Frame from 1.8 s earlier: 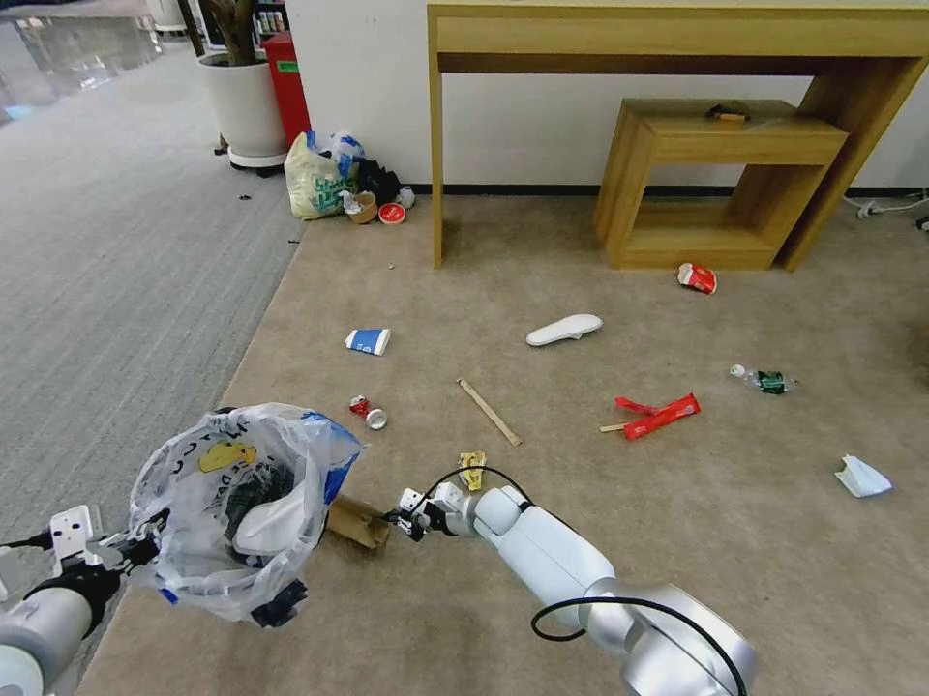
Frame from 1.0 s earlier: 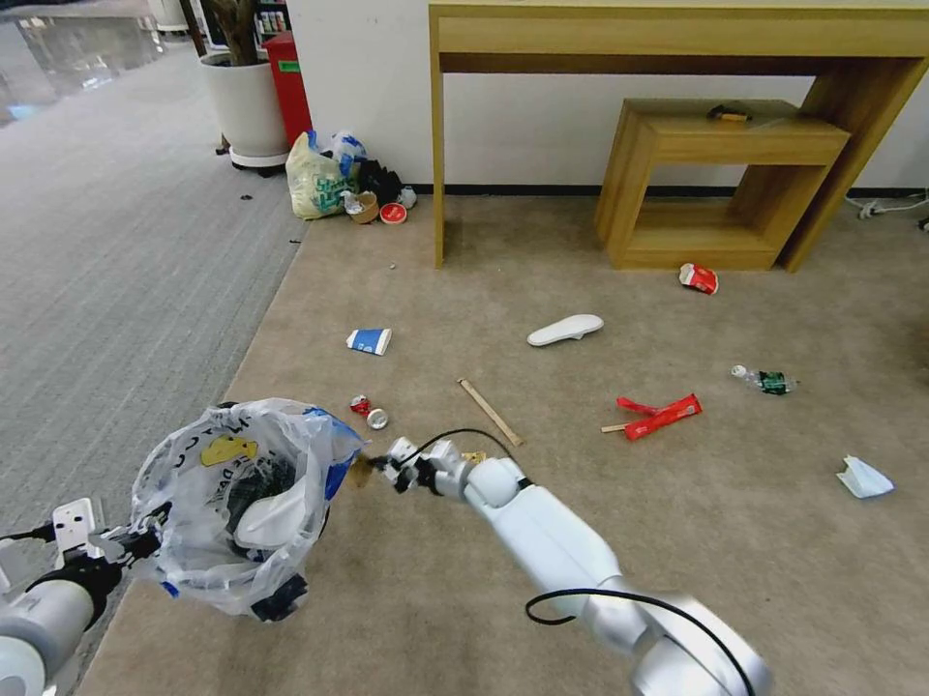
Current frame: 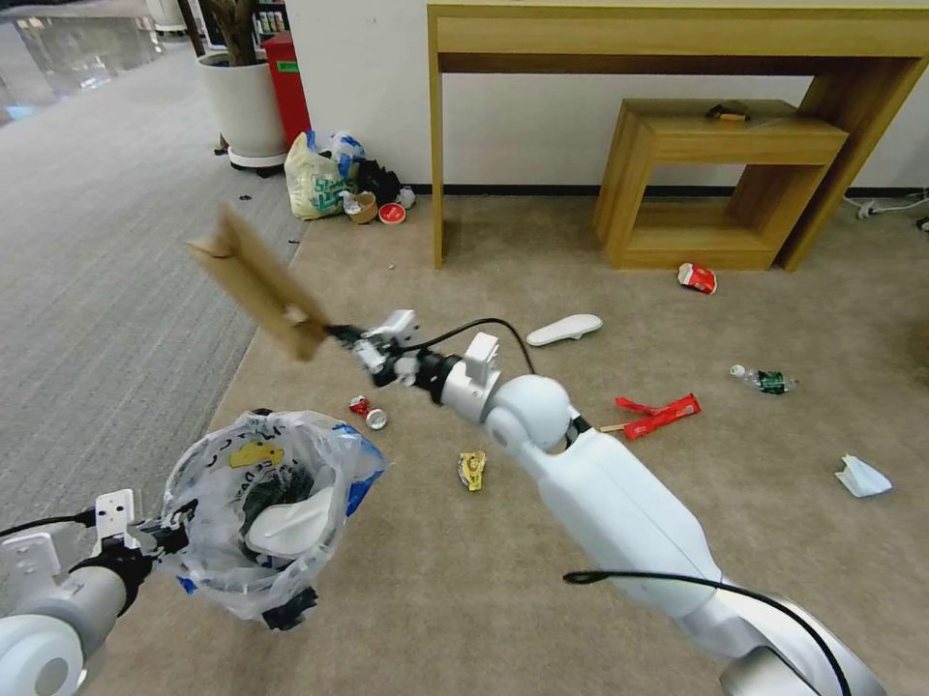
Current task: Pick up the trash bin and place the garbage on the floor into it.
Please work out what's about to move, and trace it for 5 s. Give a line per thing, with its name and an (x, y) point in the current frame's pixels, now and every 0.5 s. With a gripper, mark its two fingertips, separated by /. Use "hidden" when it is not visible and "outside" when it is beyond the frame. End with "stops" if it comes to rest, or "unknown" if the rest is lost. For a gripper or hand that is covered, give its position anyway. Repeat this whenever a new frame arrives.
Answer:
trash bin lined with plastic bag: (267, 518) (284, 519) (295, 519) (298, 525) (304, 537) (312, 548) (314, 555) stops
flat brown paper bag: (258, 284) (218, 375) (206, 444) (242, 488) (271, 498) (279, 508) (279, 513) stops
robot's left gripper: (192, 505)/(192, 505) (220, 501)/(221, 501) (223, 501)/(223, 501) (226, 502)/(226, 502) (234, 520)/(234, 520) (239, 528)/(239, 528) (238, 533)/(239, 533) (233, 533)/(234, 533) stops
robot's right gripper: (339, 326)/(339, 326) (261, 438)/(261, 438) (291, 467)/(291, 468) (324, 456)/(303, 487) (399, 391)/(351, 438) (519, 390)/(473, 411) (515, 430)/(473, 441) (503, 444)/(462, 452) (493, 463)/(453, 471) (480, 469)/(452, 473) (480, 473)/(475, 474)

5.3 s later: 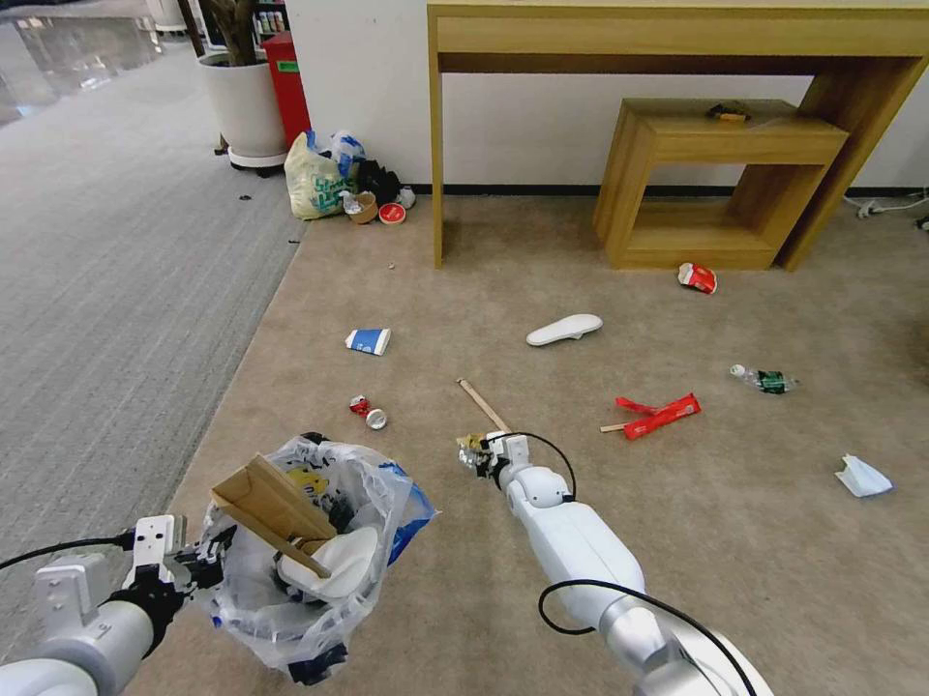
trash bin lined with plastic bag: (309, 554) (311, 552) (303, 548) (295, 544) (298, 543) (300, 542) (309, 534) (309, 541) stops
yellow snack wrapper: (470, 449) (472, 386) (382, 432) (292, 478) (312, 505) (332, 531) (334, 522) (335, 528) stops
long brown cardboard stick: (489, 412) (489, 412) (489, 412) (489, 412) (489, 412) (489, 412) (489, 412) (489, 413) (490, 436) (491, 458) (492, 481)
red packet with chopsticks: (655, 416) (655, 416) (655, 416) (655, 416) (655, 416) (655, 416) (655, 416) (656, 418) (664, 440) (673, 462) (681, 486)
robot's right gripper: (484, 453)/(484, 454) (483, 390)/(482, 390) (386, 336)/(386, 336) (309, 475)/(309, 475) (325, 491)/(310, 506) (347, 460)/(299, 502) (497, 371)/(443, 392) (562, 391)/(508, 401) (558, 391)/(504, 400) (556, 396)/(503, 405) (556, 403)/(503, 411)

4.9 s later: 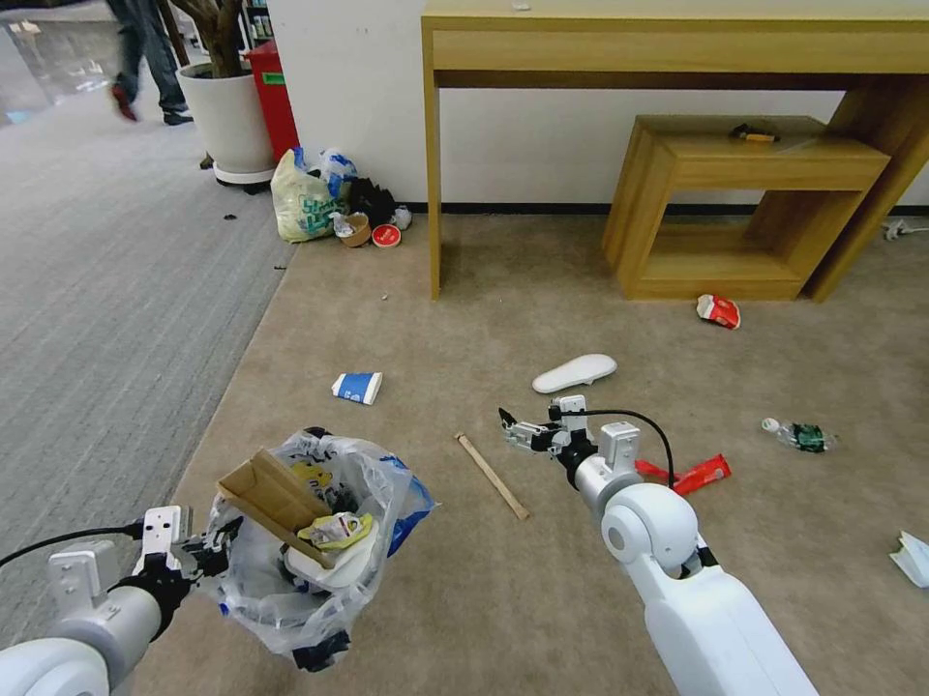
long brown cardboard stick: (492, 476) (493, 502) (493, 508) (493, 508) (492, 506) (501, 497) (464, 400) (418, 283) (361, 362) (304, 442) (264, 492)
red packet with chopsticks: (679, 480) (690, 508) stops
robot's left gripper: (239, 522)/(239, 522) (237, 522)/(237, 522) (233, 523)/(233, 523) (233, 525)/(233, 525) (233, 526)/(233, 526) (234, 525)/(234, 525) (236, 526)/(236, 526) (240, 523)/(241, 523) (245, 508)/(246, 508) stops
robot's right gripper: (555, 402)/(503, 410) (565, 436)/(516, 449) (551, 506)/(508, 518) (540, 517)/(507, 528) (530, 522)/(509, 528) (519, 525)/(515, 526) (523, 474)/(523, 474) (449, 348)/(449, 348) (340, 471)/(340, 471) (308, 498)/(300, 508) (320, 486)/(282, 525)

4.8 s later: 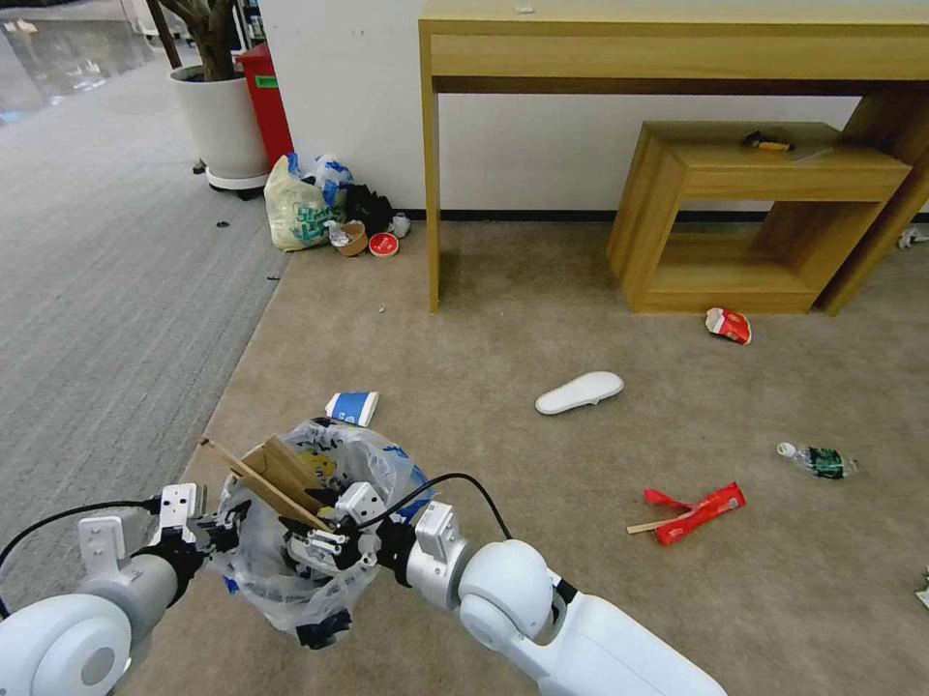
trash bin lined with plastic bag: (314, 529) (299, 528) (291, 536) (284, 547) (280, 554) (281, 553) (281, 553) (260, 548) (244, 543) (249, 541) (257, 542)
flat brown paper bag: (282, 486) (271, 485) (261, 493) (252, 504) (247, 510) (248, 509) (249, 508) (228, 504) (210, 502) (217, 501) (225, 500)
yellow snack wrapper: (340, 516) (330, 514) (322, 522) (315, 532) (311, 538) (313, 537) (315, 537) (293, 531) (278, 527) (283, 526) (290, 526)
long brown cardboard stick: (270, 490) (255, 495) (244, 505) (234, 515) (228, 522) (229, 520) (231, 519) (206, 517) (190, 514) (196, 512) (203, 512)
red packet with chopsticks: (692, 513) (692, 513) (692, 513) (692, 513) (705, 513) (737, 513) (769, 512) (780, 512) stops
robot's left gripper: (247, 506)/(247, 506) (236, 506)/(237, 506) (224, 517)/(225, 516) (217, 532)/(218, 532) (206, 536)/(207, 535) (209, 537)/(209, 537) (210, 533)/(210, 533) (190, 531)/(190, 531) (166, 531)/(166, 531) (175, 527)/(175, 527) (182, 528)/(183, 528)
robot's right gripper: (312, 491)/(284, 521) (354, 433)/(298, 480) (468, 395)/(412, 421) (530, 425)/(472, 444) (538, 436)/(479, 455) (534, 438)/(475, 458) (536, 440)/(477, 460) (538, 452)/(486, 470) (507, 469)/(463, 488) (482, 486)/(443, 508) (463, 489)/(427, 515)

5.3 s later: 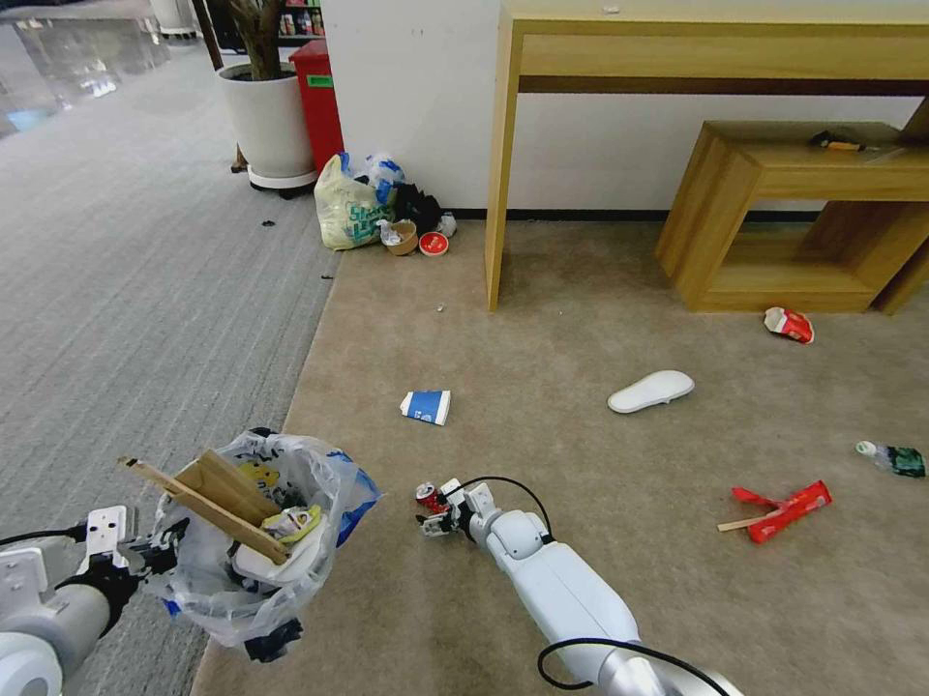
trash bin lined with plastic bag: (260, 539) (262, 538) (264, 536) (269, 533) (277, 530) (280, 527) (279, 525) (277, 529) (280, 537) (288, 544) (292, 549)
flat brown paper bag: (228, 497) (231, 496) (233, 494) (240, 491) (248, 488) (251, 486) (249, 485) (246, 488) (247, 494) (255, 499) (259, 503)
yellow snack wrapper: (293, 525) (295, 524) (297, 522) (304, 519) (312, 516) (315, 514) (313, 510) (310, 508) (314, 511) (322, 517) (326, 520)
long brown cardboard stick: (206, 509) (209, 508) (211, 506) (220, 502) (231, 498) (235, 494) (233, 493) (230, 497) (231, 505) (238, 512) (244, 516)
crushed red soda can: (438, 506) (438, 504) (440, 487) (440, 403) (357, 385) (290, 452) (289, 496) (293, 507) (295, 514) (304, 522) (308, 526)
red packet with chopsticks: (781, 512) (781, 512) (781, 512) (781, 512) (781, 512) (781, 512) (781, 512) (781, 512) (781, 512) (761, 513) (711, 514)
robot's left gripper: (185, 524)/(185, 524) (188, 525)/(188, 525) (190, 521)/(190, 521) (196, 516)/(196, 516) (211, 513)/(211, 513) (215, 506)/(215, 506) (215, 504)/(216, 504) (211, 510)/(211, 510) (206, 521)/(206, 521) (217, 521)/(217, 521) (219, 528)/(219, 528)
robot's right gripper: (454, 491)/(419, 516) (452, 501)/(429, 516) (449, 503)/(433, 513) (452, 407)/(435, 416) (383, 352)/(361, 367) (279, 452)/(257, 477) (306, 442)/(259, 490) (372, 388)/(315, 425) (497, 410)/(442, 429) (571, 438)/(513, 454) (603, 444)/(544, 455)

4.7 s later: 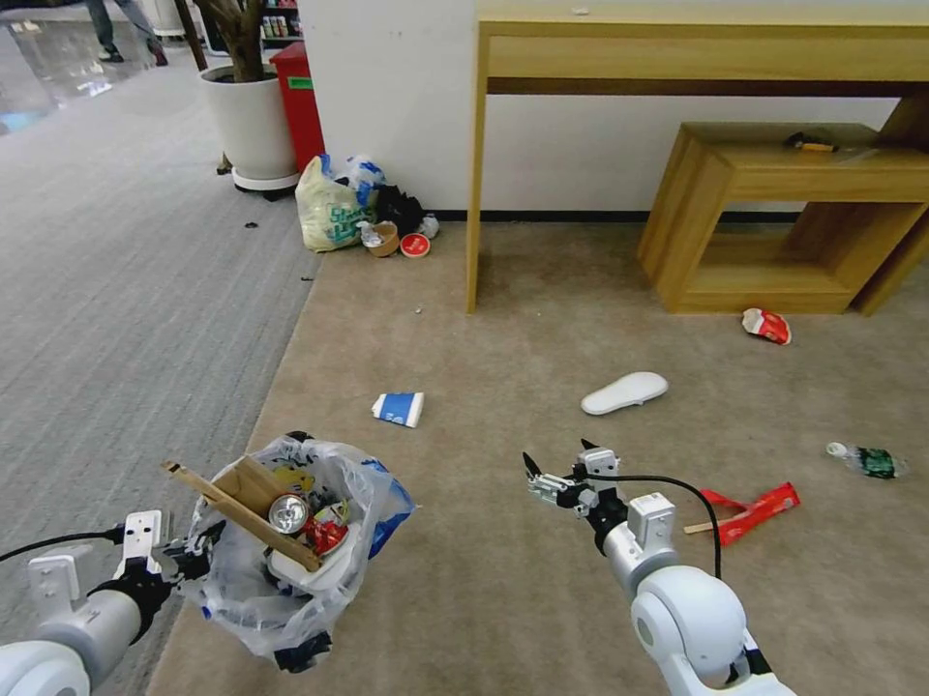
trash bin lined with plastic bag: (292, 547) (293, 550) (294, 551) (293, 558) (293, 562) stops
yellow snack wrapper: (325, 519) (327, 521) (330, 522) (329, 528) (327, 533) stops
crushed red soda can: (308, 525) (309, 527) (311, 529) (310, 535) stops
red packet with chopsticks: (748, 513) (687, 514) (619, 515) (574, 514) (568, 513) (569, 513) (569, 513) (569, 513) (568, 515) (570, 522) (575, 528)
robot's right gripper: (586, 442)/(528, 455) (611, 447)/(551, 457) (633, 460)/(573, 467) (642, 487)/(587, 486) (637, 512)/(589, 493) (614, 515)/(571, 487) (605, 516)/(566, 484) (580, 527)/(549, 489) (579, 531)/(555, 500) (582, 529)/(568, 512) (583, 520)/(583, 520)

